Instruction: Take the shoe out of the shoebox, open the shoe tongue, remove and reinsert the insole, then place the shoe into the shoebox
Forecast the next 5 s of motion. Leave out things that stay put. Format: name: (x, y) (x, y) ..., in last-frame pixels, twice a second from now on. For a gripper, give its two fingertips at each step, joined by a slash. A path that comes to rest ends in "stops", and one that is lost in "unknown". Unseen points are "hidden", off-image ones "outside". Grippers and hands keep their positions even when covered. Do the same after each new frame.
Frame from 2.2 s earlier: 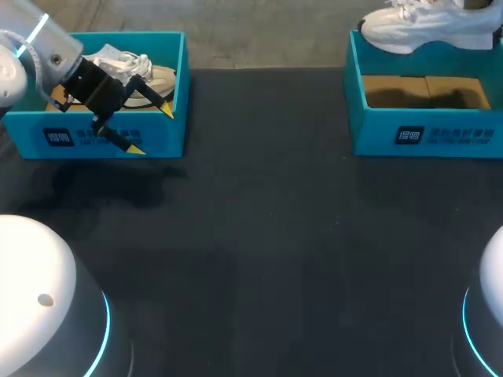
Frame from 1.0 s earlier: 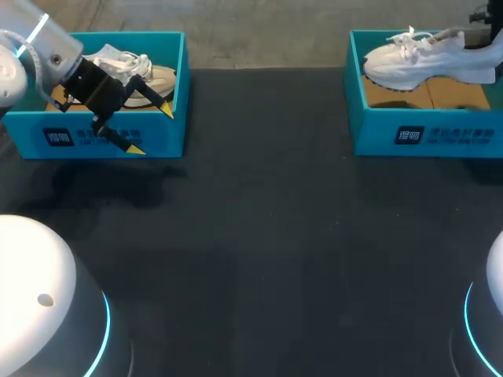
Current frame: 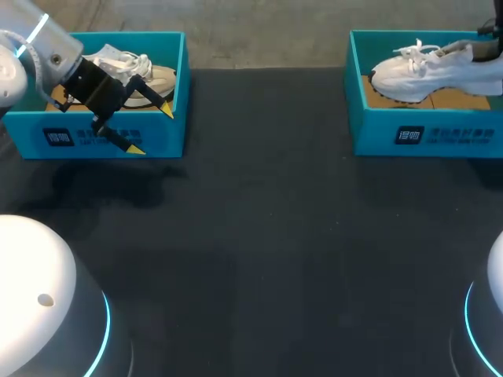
white sneaker: (442, 75) (441, 80) (439, 86) (439, 98) (438, 108) (437, 112) (435, 115) stops
robot's right gripper: outside outside outside (501, 91)/outside (497, 103)/outside (496, 113)/outside (494, 118)/(501, 117) (489, 116)/(496, 115) (487, 119)/(494, 118) (480, 114)/outside (481, 92)/outside

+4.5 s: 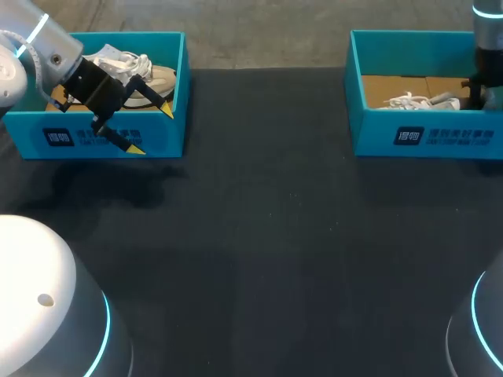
robot's left gripper: (170, 118)/(145, 150) (170, 118)/(145, 150) (170, 118)/(145, 150) (170, 118)/(145, 150) (170, 118)/(145, 150) (169, 115)/(145, 148) (139, 93)/(109, 121) (109, 69)/(75, 88) (79, 57)/(44, 72) (61, 47)/(25, 59) (61, 39)/(26, 51)
robot's right gripper: (480, 114)/outside (481, 92)/outside (480, 69)/outside (467, 68)/outside (460, 71)/outside stops

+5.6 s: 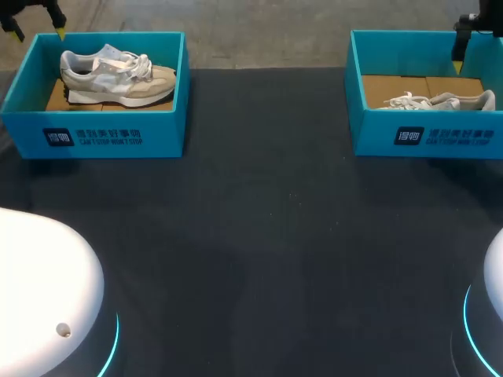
robot's left gripper: (61, 37)/(24, 39) (63, 47)/(27, 44) (69, 54)/(34, 50) (75, 58)/(41, 53) (77, 63)/(45, 58) (79, 67)/(48, 64) (82, 71)/(49, 67) (83, 77)/(50, 74) (81, 80)/(50, 78) (81, 80)/(51, 78) (77, 81)/(56, 80)

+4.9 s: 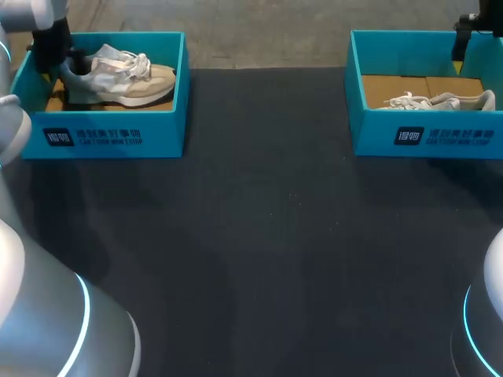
beige and white sneaker: (115, 78) (114, 76) (114, 74) (112, 67) (108, 50) (104, 33) (99, 22) (103, 32) (108, 48) (111, 61) (130, 82)
robot's left gripper: (79, 81)/(53, 80) (69, 81)/(63, 80) (69, 80)/(62, 79) (65, 73)/(59, 72) (59, 57)/(53, 56) (52, 35)/(45, 34) (40, 23)/(33, 22) (37, 31)/(29, 30) (45, 52)/(36, 51) (43, 57)/(34, 56) (57, 79)/(48, 78)

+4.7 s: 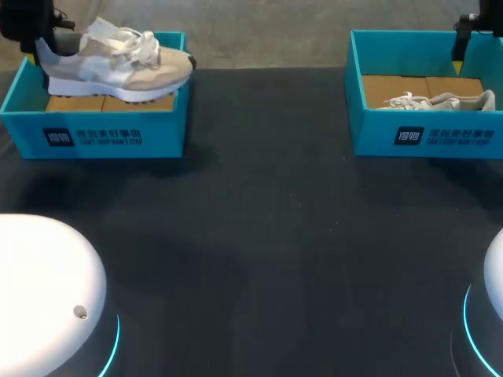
beige and white sneaker: (112, 65) (142, 93) (171, 132) (197, 168) (214, 194) (228, 216) (236, 230) (242, 239) stops
robot's left gripper: (49, 65)/(40, 64) (73, 97)/(64, 97) (103, 136)/(94, 135) (126, 165)/(117, 164) (148, 195)/(140, 193) (159, 208)/(151, 207) (169, 225)/(161, 223) (177, 229)/(169, 227) (180, 229)/(168, 227) (192, 212)/(150, 208) (185, 184)/(141, 193)

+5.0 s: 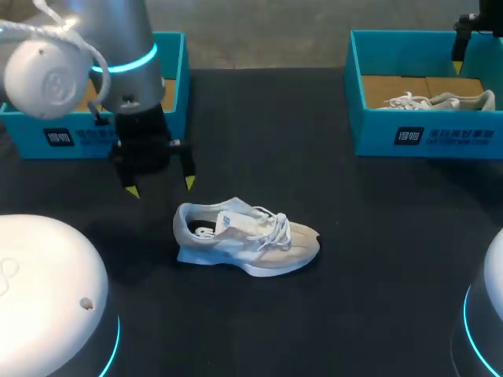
robot's left gripper: (185, 184)/(141, 193) (182, 179)/(140, 199) (176, 179)/(135, 201) (165, 177)/(133, 208) (146, 180)/(131, 215) (145, 191)/(137, 225) (147, 201)/(137, 237) (151, 213)/(139, 250) (152, 212)/(143, 247) (158, 208)/(147, 242) (158, 205)/(152, 236)

